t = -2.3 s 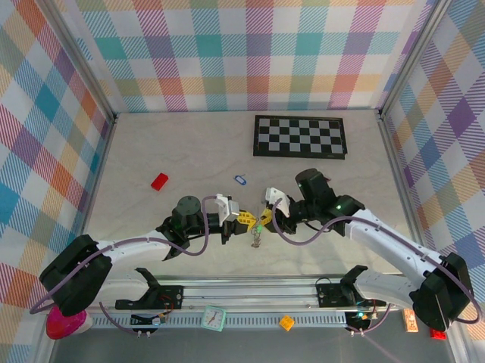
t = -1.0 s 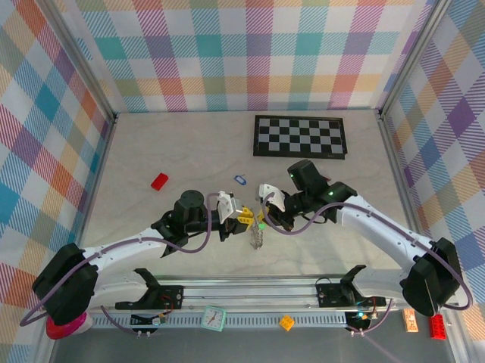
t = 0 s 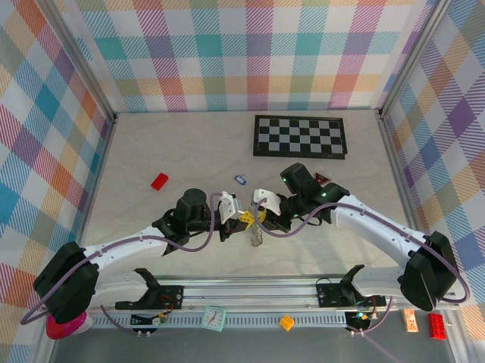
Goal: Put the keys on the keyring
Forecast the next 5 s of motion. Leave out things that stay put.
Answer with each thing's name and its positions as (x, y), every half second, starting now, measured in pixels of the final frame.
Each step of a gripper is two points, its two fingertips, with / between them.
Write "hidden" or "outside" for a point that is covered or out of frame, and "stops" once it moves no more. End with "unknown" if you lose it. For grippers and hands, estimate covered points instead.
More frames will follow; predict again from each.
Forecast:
metal keyring plate with small rings: (256, 225) (255, 225) (254, 225) (253, 225) (256, 226) (257, 227) (251, 228) (219, 228) (223, 221) (232, 217) (240, 214)
robot's left gripper: (254, 220)/(254, 220) (253, 220)/(253, 220) (254, 218)/(254, 218) (254, 218)/(254, 218) (254, 218)/(254, 218) (252, 221)/(252, 221) (242, 205)/(246, 215) (173, 180)/(187, 181) (148, 186)/(163, 184) (156, 186)/(172, 184) (158, 185)/(174, 183)
robot's right gripper: (258, 224)/(258, 221) (261, 227)/(262, 219) (258, 227)/(259, 218) (256, 229)/(257, 219) (254, 223)/(254, 223) (258, 219)/(258, 219) (261, 215)/(261, 215) (227, 214)/(227, 214) (226, 211)/(226, 211) (259, 215)/(259, 215) (268, 218)/(268, 218)

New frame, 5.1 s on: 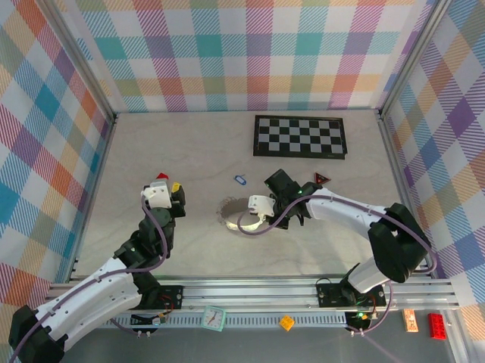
metal keyring plate with small rings: (241, 214) (247, 220) (252, 222) (252, 222) (247, 220) (242, 217) stops
key with green tag: hidden hidden (280, 240) (280, 240) (275, 237) (270, 234) stops
robot's left gripper: (159, 185)/(174, 183) (163, 185)/(179, 183) (173, 186)/(194, 186) (195, 201)/(213, 203) (201, 205)/(219, 206) (197, 205)/(215, 204) (198, 201)/(216, 201) (205, 194)/(222, 196) stops
robot's right gripper: (268, 217)/(268, 217) (276, 232)/(277, 230) (273, 221)/(280, 208) (277, 218)/(290, 219) (276, 226)/(281, 227) (261, 208)/(265, 209) (265, 212)/(273, 213) (264, 200)/(272, 200) (267, 213)/(272, 210) (264, 214)/(268, 211) (264, 217)/(268, 214)

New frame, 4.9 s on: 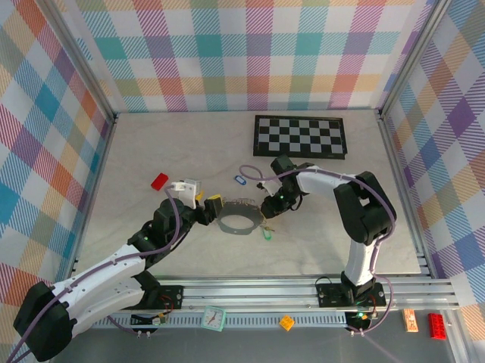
metal keyring plate with small rings: (239, 216) (239, 216) (239, 216) (239, 216) (236, 214) (231, 212) stops
key with green tag: (268, 232) (267, 232) (267, 232) (267, 232) hidden hidden (240, 224) (239, 223) (239, 227) (236, 222) (238, 221)
robot's left gripper: (203, 191)/(219, 195) (203, 192)/(218, 195) (203, 192)/(218, 196) (202, 192)/(218, 196) (195, 189)/(210, 193) (213, 186)/(219, 191) (231, 197)/(235, 204) (238, 201)/(239, 208) (239, 203)/(240, 209) (235, 201)/(237, 208) (236, 206)/(237, 211)
robot's right gripper: (264, 216)/(268, 214) (264, 217)/(267, 216) (264, 217)/(266, 216) (266, 217)/(266, 217) (260, 208)/(260, 208) (251, 203)/(251, 203) (247, 209)/(247, 209) (245, 210)/(245, 209) (244, 212)/(244, 212) (243, 210)/(243, 209) (242, 209)/(242, 209)

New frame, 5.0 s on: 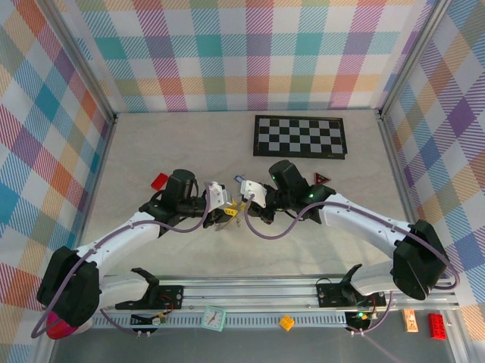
metal keyring plate with small rings: (229, 213) (229, 213) (230, 216) (235, 218) (240, 221) (242, 225) (240, 223) (243, 223) (244, 220) (242, 223) (242, 227)
key with green tag: (238, 221) (236, 224) (234, 225) (237, 227) (242, 229) (243, 230) (244, 227) (245, 224) (248, 224) (247, 227) (246, 229)
robot's left gripper: (236, 206)/(237, 211) (237, 209)/(237, 211) (238, 209)/(238, 209) (235, 209)/(235, 209) (238, 207)/(238, 207) (239, 208)/(239, 208) (240, 210)/(240, 210) (234, 200)/(237, 211) (226, 205)/(230, 215) (232, 206)/(235, 215) (234, 206)/(236, 213)
robot's right gripper: (242, 209)/(242, 209) (240, 211)/(240, 210) (239, 209)/(239, 208) (250, 211)/(251, 202) (243, 212)/(243, 206) (244, 210)/(245, 203) (241, 210)/(241, 208) (243, 207)/(243, 207) (244, 205)/(244, 205) (242, 207)/(242, 207) (241, 210)/(241, 210)

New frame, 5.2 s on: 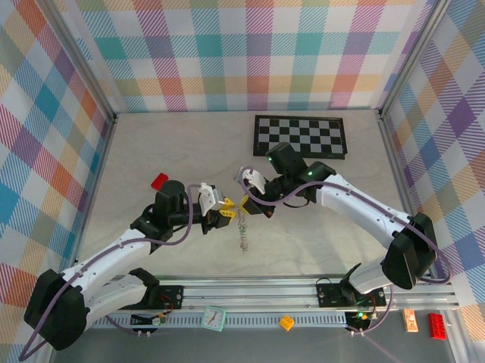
metal keyring plate with small rings: (242, 229) (241, 230) (240, 229) (235, 218) (223, 207) (216, 217) (221, 224) stops
key with green tag: (245, 230) (245, 230) (244, 231) (240, 226) (237, 213) hidden hidden hidden hidden hidden (224, 206)
robot's left gripper: (235, 207)/(237, 214) (237, 209)/(238, 215) (238, 213)/(238, 214) (235, 208)/(235, 208) (219, 196)/(219, 196) (214, 206)/(214, 206) (218, 208)/(218, 208) (218, 213)/(218, 213) (218, 212)/(218, 212) (193, 204)/(204, 185) (194, 200)/(202, 209)
robot's right gripper: (240, 209)/(240, 209) (240, 210)/(240, 210) (239, 211)/(239, 211) (241, 211)/(243, 201) (237, 225)/(237, 218) (220, 214)/(222, 207) (219, 216)/(221, 207) (218, 215)/(219, 209) (218, 213)/(218, 213) stops

